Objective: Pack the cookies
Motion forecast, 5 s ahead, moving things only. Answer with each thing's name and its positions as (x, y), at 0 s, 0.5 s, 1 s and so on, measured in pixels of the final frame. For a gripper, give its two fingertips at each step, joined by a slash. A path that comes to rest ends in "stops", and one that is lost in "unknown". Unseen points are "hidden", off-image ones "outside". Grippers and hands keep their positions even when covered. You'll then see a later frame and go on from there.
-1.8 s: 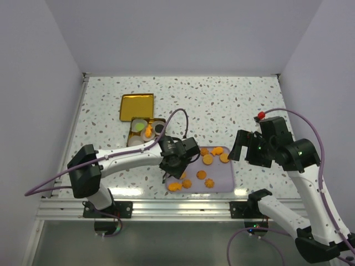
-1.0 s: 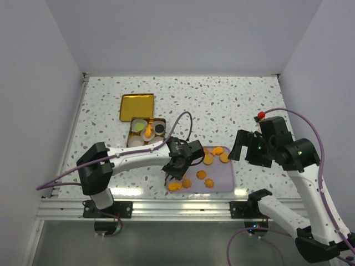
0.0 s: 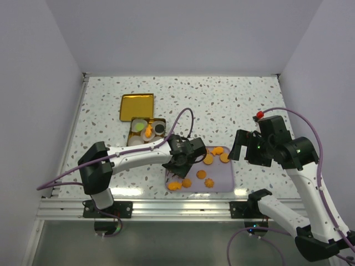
metal tongs: (180, 162) (182, 164) (184, 167) (184, 167) (184, 167) (179, 163) (157, 158) (131, 156) stops
robot's left gripper: (170, 170)/(180, 176) (171, 170)/(180, 176) (172, 172)/(179, 177) (173, 172)/(179, 177) (174, 172)/(179, 177) (171, 170)/(176, 174) (146, 158)/(153, 160) (127, 165)/(134, 166) (125, 170)/(132, 170) stops
robot's right gripper: (229, 157)/(250, 161) (229, 157)/(250, 161) (229, 157)/(250, 161) (229, 157)/(250, 161) (230, 157)/(251, 160) (229, 157)/(250, 161) (226, 159)/(246, 163) (224, 160)/(244, 164) stops

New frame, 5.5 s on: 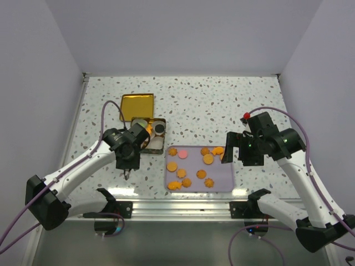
metal tongs: (132, 158) (132, 156) (139, 149) (170, 159) (189, 172) (194, 174) (194, 175) (196, 175) (195, 175) (183, 168) (165, 162)
robot's left gripper: (126, 169)/(135, 169) (126, 168)/(134, 168) (134, 153)/(141, 153) (169, 168)/(175, 170) (181, 179)/(188, 184) (182, 182)/(190, 188) (182, 183)/(190, 189) (182, 184)/(190, 190) (185, 184)/(191, 189) (181, 181)/(187, 186) (151, 164)/(158, 166)

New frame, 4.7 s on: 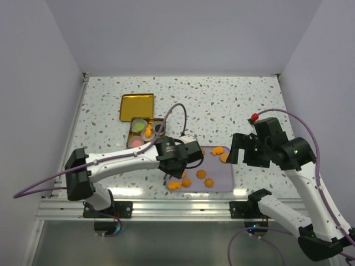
metal tongs: (177, 164) (154, 160) (149, 159) (150, 159) (152, 151) (179, 126) (189, 119) (190, 120) stops
robot's left gripper: (169, 171)/(176, 174) (144, 165)/(151, 167) (141, 170)/(148, 171) (141, 169)/(151, 171) (144, 160)/(154, 162) (176, 135)/(184, 137) (187, 124)/(194, 125) (184, 133)/(193, 133) (184, 132)/(197, 133) (180, 130)/(194, 131) (166, 95)/(181, 94)
robot's right gripper: (228, 161)/(249, 163) (225, 163)/(246, 165) (225, 163)/(245, 166) (224, 163)/(245, 165) (224, 163)/(245, 165) (226, 159)/(248, 161) (231, 152)/(254, 154) (232, 152)/(254, 153) (231, 152)/(253, 154) (230, 154)/(252, 157) (229, 155)/(251, 158)

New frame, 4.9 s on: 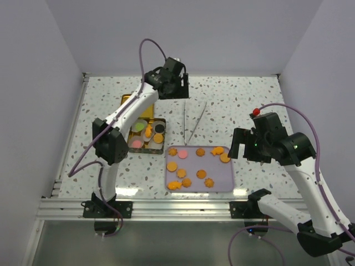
green Christmas tin lid with gold inside: (137, 107) (137, 107) (137, 107) (137, 107) (136, 106) (135, 89) (138, 78) (147, 81) (153, 80) (157, 76) (164, 80)
robot's left gripper: (171, 98)/(186, 97) (148, 95)/(161, 94) (148, 108)/(158, 108) (149, 110)/(157, 109) (153, 108)/(153, 108) (152, 91)/(152, 91) (137, 66)/(137, 66) (144, 80)/(144, 80) (140, 85)/(140, 85) (141, 78)/(141, 78) (143, 79)/(142, 79)
robot's right gripper: (229, 155)/(251, 158) (231, 152)/(253, 155) (233, 150)/(255, 153) (232, 150)/(254, 153) (230, 151)/(253, 154) (227, 145)/(249, 149) (198, 120)/(214, 126) (180, 87)/(177, 95) (180, 68)/(169, 80) (169, 71)/(158, 79) (175, 79)/(173, 81)

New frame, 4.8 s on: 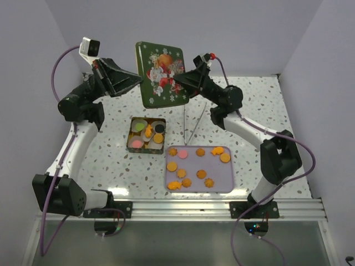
green Christmas tin lid with gold inside: (162, 75) (167, 93) (169, 106) (166, 115) (161, 119) (156, 125) (155, 127) (154, 129) (151, 135) stops
robot's left gripper: (142, 77)/(142, 77) (149, 90)/(146, 87) (144, 111)/(145, 98) (125, 129)/(136, 116) (114, 139)/(128, 128) (120, 140)/(127, 135) (112, 139)/(119, 134) (115, 147)/(119, 144) (123, 149)/(126, 147) (125, 151)/(128, 149) (126, 153)/(129, 151)
robot's right gripper: (172, 78)/(167, 82) (181, 91)/(179, 92) (176, 106)/(176, 107) (171, 112)/(171, 114) (164, 116)/(164, 118) (159, 124)/(159, 126) (159, 125)/(159, 126) (158, 126)/(159, 127) (156, 131)/(157, 134) (155, 129)/(160, 137) (156, 132)/(165, 140)

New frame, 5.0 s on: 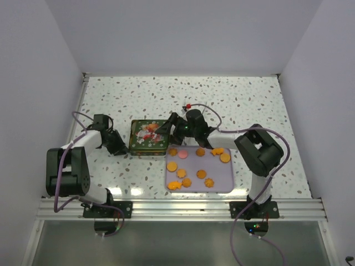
green Christmas tin lid with gold inside: (150, 136) (152, 139) (154, 146) (147, 148) (147, 143) (145, 140) (141, 137) (143, 133) (149, 126) (150, 121) (151, 120)
square cookie tin with paper cups: (148, 138) (148, 138) (148, 138) (148, 137) (149, 133) (149, 130) (150, 127) (150, 127) (150, 126) stops
robot's left gripper: (126, 153)/(129, 151) (126, 154)/(129, 152) (127, 155)/(129, 153) (125, 152)/(128, 151) (125, 142)/(127, 141) (124, 136)/(127, 134) (134, 118)/(137, 117) (141, 112)/(144, 111) (146, 106)/(148, 105) (147, 102)/(150, 101) (147, 101)/(150, 100)
robot's right gripper: (156, 133)/(165, 140) (165, 141)/(175, 147) (163, 139)/(171, 144) (158, 140)/(165, 143) (158, 139)/(165, 143) (156, 138)/(162, 142) (153, 141)/(160, 145) (156, 138)/(161, 142) (160, 129)/(165, 134) (163, 124)/(168, 128) (163, 120)/(169, 126)

